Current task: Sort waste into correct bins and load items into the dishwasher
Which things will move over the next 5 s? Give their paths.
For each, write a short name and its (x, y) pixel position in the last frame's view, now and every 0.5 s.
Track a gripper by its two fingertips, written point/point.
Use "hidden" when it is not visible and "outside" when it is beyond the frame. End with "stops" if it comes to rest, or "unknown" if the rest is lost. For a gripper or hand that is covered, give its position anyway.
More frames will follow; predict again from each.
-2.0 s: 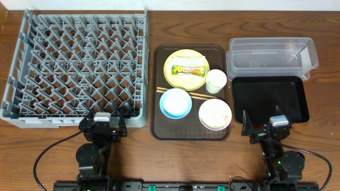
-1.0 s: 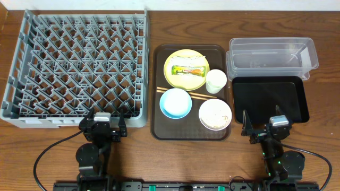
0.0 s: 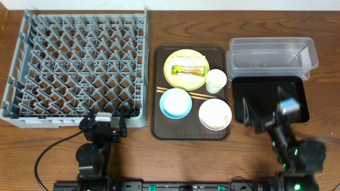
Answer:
green and orange snack wrapper: (189, 71) (189, 71) (189, 71) (189, 70) (190, 69) (223, 61) (265, 53) (260, 58) (257, 60) stops
white paper napkin: (186, 65) (186, 65) (186, 65) (187, 65) (187, 64) (227, 61) (277, 57) (275, 63) (274, 66) stops
robot's right gripper: (244, 97)/(275, 87) (224, 43)/(247, 31) (186, 45)/(201, 30) (177, 74)/(188, 57) (185, 68)/(185, 68) (243, 16)/(243, 16) (277, 52)/(277, 52) (273, 30)/(286, 53) (229, 55)/(251, 55) (197, 103)/(207, 97) (195, 122)/(204, 115)

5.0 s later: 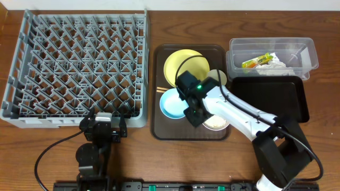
pinkish white bowl: (215, 114) (215, 113) (224, 111) (244, 110) (250, 108) (256, 106) (261, 103) (258, 95) (261, 95) (269, 96) (275, 96)
rice leftovers: (216, 115) (216, 114) (217, 113) hidden hidden hidden (262, 105) hidden hidden hidden (267, 109)
robot's right gripper: (195, 122)/(204, 115) (202, 122)/(202, 122) (206, 120)/(206, 120) (227, 115)/(227, 115) (244, 110)/(244, 110) (249, 105)/(249, 105) (243, 102)/(243, 102) (248, 92)/(248, 92) (254, 93)/(254, 93) (269, 95)/(269, 95) (276, 93)/(276, 93)

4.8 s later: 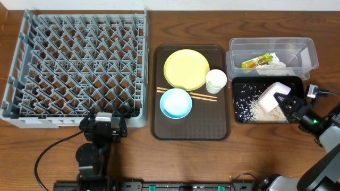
pinkish white bowl: (274, 97) (277, 93) (268, 77) (228, 87) (204, 94) (205, 101) (207, 111) (208, 115) stops
robot's right gripper: (275, 94)/(275, 94) (280, 89)/(280, 89) (267, 77)/(267, 77) (215, 82)/(215, 82) (194, 91)/(194, 91) (190, 110)/(190, 110) (195, 121)/(195, 121) (189, 106)/(199, 102) (216, 77)/(225, 78) (218, 85)/(224, 85) (216, 73)/(230, 74)

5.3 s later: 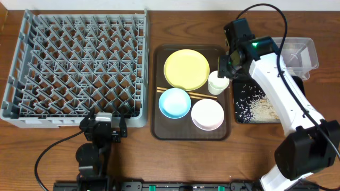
white cup: (218, 83) (218, 82) (216, 78) (213, 55) (202, 44) (187, 46) (175, 52) (166, 59) (157, 67) (152, 73) (150, 77)
robot's left gripper: (95, 108)/(122, 111) (95, 108)/(122, 111) (95, 108)/(122, 111) (97, 99)/(124, 102) (128, 48)/(146, 60) (148, 63)/(146, 54) (153, 74)/(152, 70) (154, 82)/(154, 75) (154, 80)/(154, 72) (154, 80)/(154, 72) (154, 81)/(154, 75)
robot's right gripper: (221, 72)/(235, 73) (222, 86)/(230, 86) (226, 87)/(226, 87) (224, 47)/(224, 47) (215, 46)/(215, 46) (189, 45)/(189, 45) (178, 52)/(178, 52) (166, 59)/(166, 59) (159, 66)/(159, 66) (150, 74)/(150, 74) (150, 77)/(150, 77)

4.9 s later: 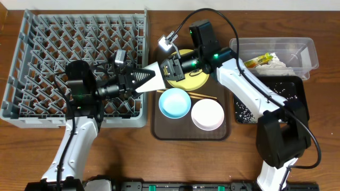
white cup: (150, 77) (150, 77) (125, 64) (103, 51) (110, 71) (123, 100) (127, 107) stops
robot's left gripper: (154, 80)/(154, 75) (153, 80)/(153, 74) (126, 65)/(126, 59) (99, 48)/(100, 38) (101, 77)/(116, 67) (112, 101)/(130, 96) (118, 105)/(135, 102) (115, 103)/(137, 99) (113, 98)/(137, 94) (139, 88)/(162, 88) (159, 95)/(181, 98)
robot's right gripper: (150, 76)/(150, 76) (149, 79)/(152, 73) (174, 68)/(187, 68) (181, 72)/(199, 69) (189, 71)/(209, 67) (196, 54)/(220, 47) (196, 55)/(220, 48) (195, 56)/(219, 49) (195, 56)/(219, 49) (225, 37)/(253, 34) (225, 41)/(252, 41)

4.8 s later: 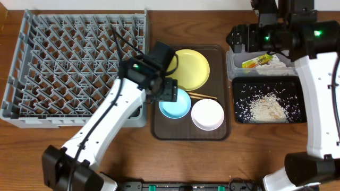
robot's left gripper: (151, 93)/(174, 95) (164, 97)/(185, 99) (172, 98)/(191, 104) (159, 84)/(174, 92) (161, 95)/(171, 101) (165, 100)/(166, 101) (162, 83)/(163, 84) (153, 75)/(164, 81) (164, 98)/(176, 103) (160, 103)/(172, 108) (157, 105)/(168, 110)

